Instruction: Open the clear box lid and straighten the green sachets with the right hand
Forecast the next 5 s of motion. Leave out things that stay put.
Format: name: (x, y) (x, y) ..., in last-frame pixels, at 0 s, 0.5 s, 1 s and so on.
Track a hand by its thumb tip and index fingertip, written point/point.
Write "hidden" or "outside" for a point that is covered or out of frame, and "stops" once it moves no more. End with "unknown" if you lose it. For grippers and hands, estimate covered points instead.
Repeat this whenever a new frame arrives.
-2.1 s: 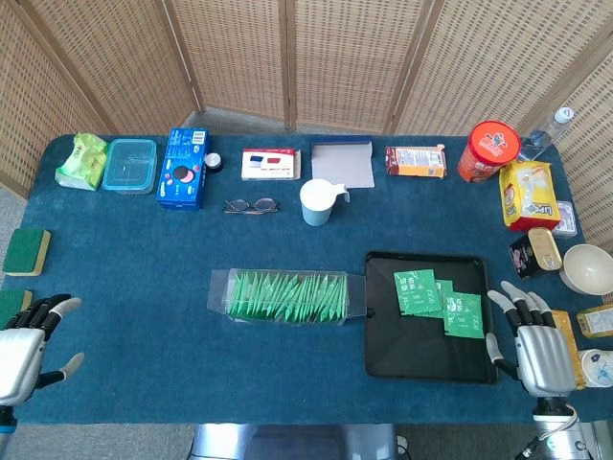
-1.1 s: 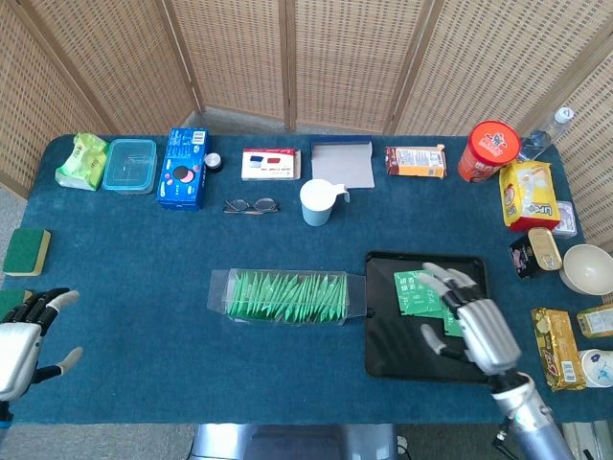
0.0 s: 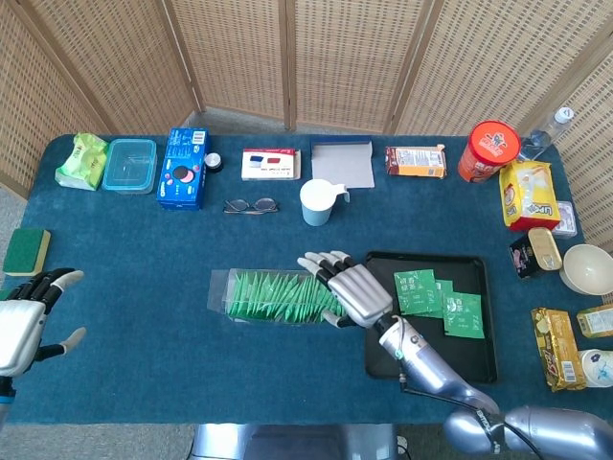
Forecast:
clear plastic box of green sachets: (287, 296) (287, 296) (287, 295) (290, 292) (296, 285) stops
right robot hand: (324, 313)/(299, 261) (319, 298)/(297, 261) (321, 278)/(306, 263) (328, 262)/(318, 261) (335, 250)/(324, 246) (340, 246)/(323, 216) (332, 263)/(311, 214) (324, 292)/(297, 248) (322, 311)/(290, 277) (318, 314)/(286, 285) (314, 313)/(282, 287)

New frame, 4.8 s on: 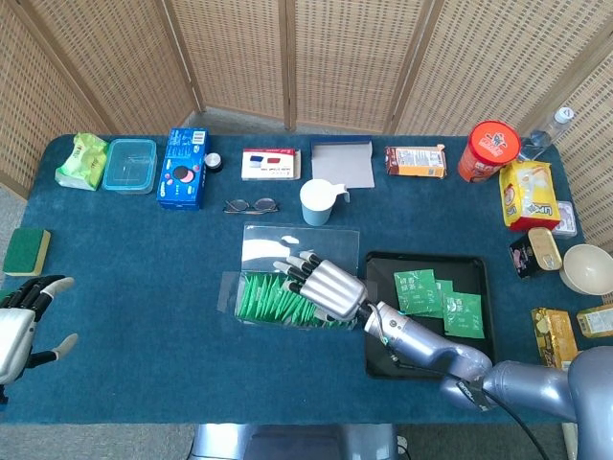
right robot hand: (315, 313)/(284, 287) (311, 311)/(281, 286) (310, 309)/(281, 285) (306, 301)/(281, 283) (304, 297)/(285, 285) (304, 297)/(289, 289) (306, 299)/(289, 289) (305, 297)/(289, 288) (306, 295)/(290, 286) (306, 295)/(294, 289) (306, 291)/(296, 287)

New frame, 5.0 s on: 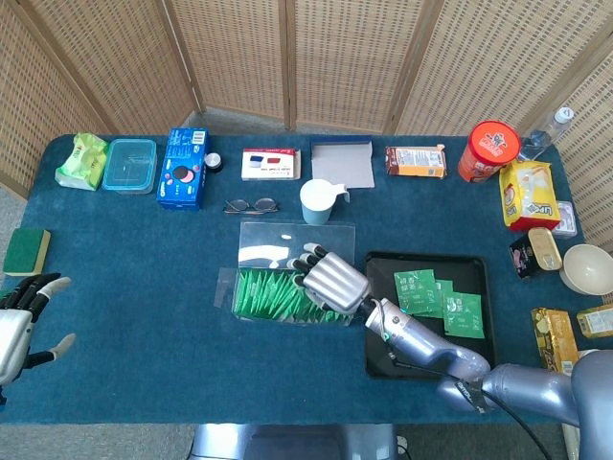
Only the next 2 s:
green sachet: (309, 292) (336, 276) (403, 278) (421, 283) (412, 279)
right robot hand: (306, 291)/(296, 287) (332, 270)/(324, 266) (402, 268)/(392, 263) (452, 279)/(438, 264) (479, 284)/(465, 250)

